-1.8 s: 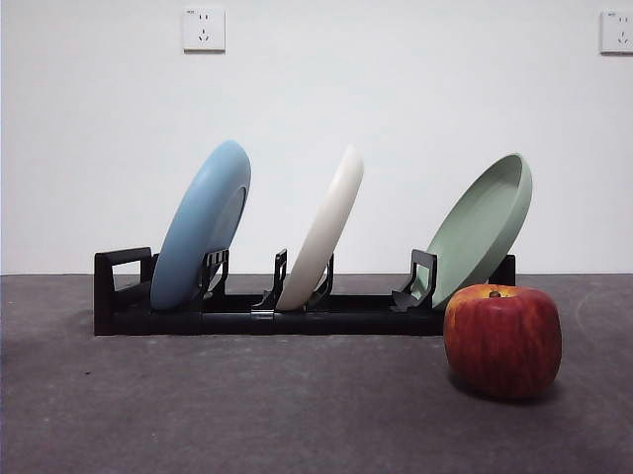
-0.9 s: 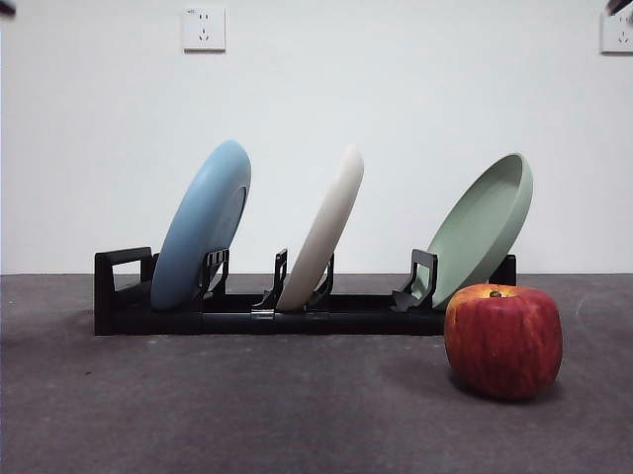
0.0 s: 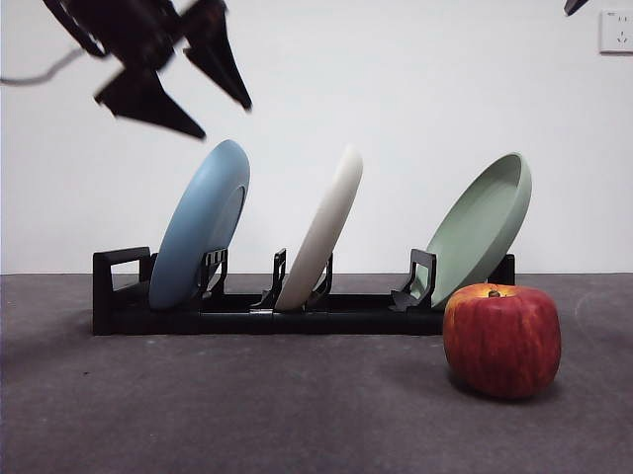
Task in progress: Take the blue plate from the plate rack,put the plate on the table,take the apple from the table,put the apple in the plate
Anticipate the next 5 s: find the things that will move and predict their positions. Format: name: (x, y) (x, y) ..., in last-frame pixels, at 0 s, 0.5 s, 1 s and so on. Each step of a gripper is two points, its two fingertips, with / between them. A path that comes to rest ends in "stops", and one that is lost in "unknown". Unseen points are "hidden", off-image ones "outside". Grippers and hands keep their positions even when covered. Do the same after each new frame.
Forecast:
blue plate: (201, 225) (216, 176) (204, 108) (105, 12) (108, 121) (216, 329) (242, 385) stops
red apple: (502, 342) (502, 342) (502, 342) (502, 342) (502, 342) (502, 342) (502, 342) (502, 342) (509, 341) (440, 297) (288, 240)
left gripper: (205, 136)/(249, 109) (225, 107)/(251, 93) (240, 83)/(253, 80) outside outside (291, 311)/(319, 333) (288, 174)/(352, 175) outside outside outside outside
right gripper: (524, 0)/(567, 13) (523, 0)/(566, 12) (522, 0)/(564, 11) (519, 0)/(561, 7) (514, 0)/(557, 0) (514, 0)/(557, 0) (542, 0)/(584, 35) (505, 127)/(577, 157) (461, 293)/(559, 284) (388, 306)/(488, 294) (231, 239)/(338, 253)

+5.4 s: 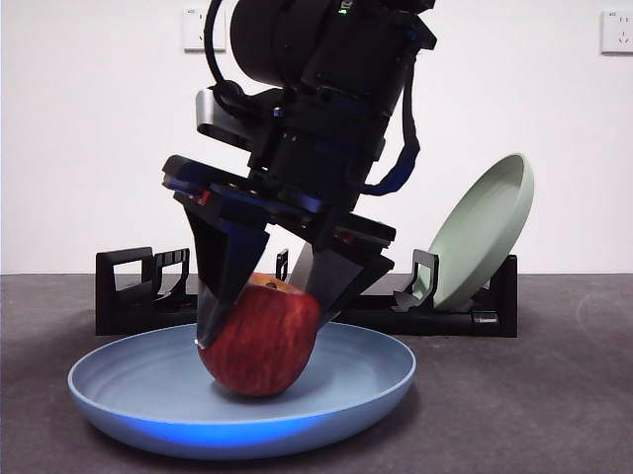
red apple: (260, 335) (242, 340) (236, 341) stops
right gripper: (201, 347)/(309, 332) (182, 280)/(297, 305) outside outside (455, 0)/(499, 20) (458, 0)/(502, 14) (458, 0)/(503, 14) (458, 0)/(503, 15) (459, 0)/(504, 15) (461, 0)/(505, 16) outside

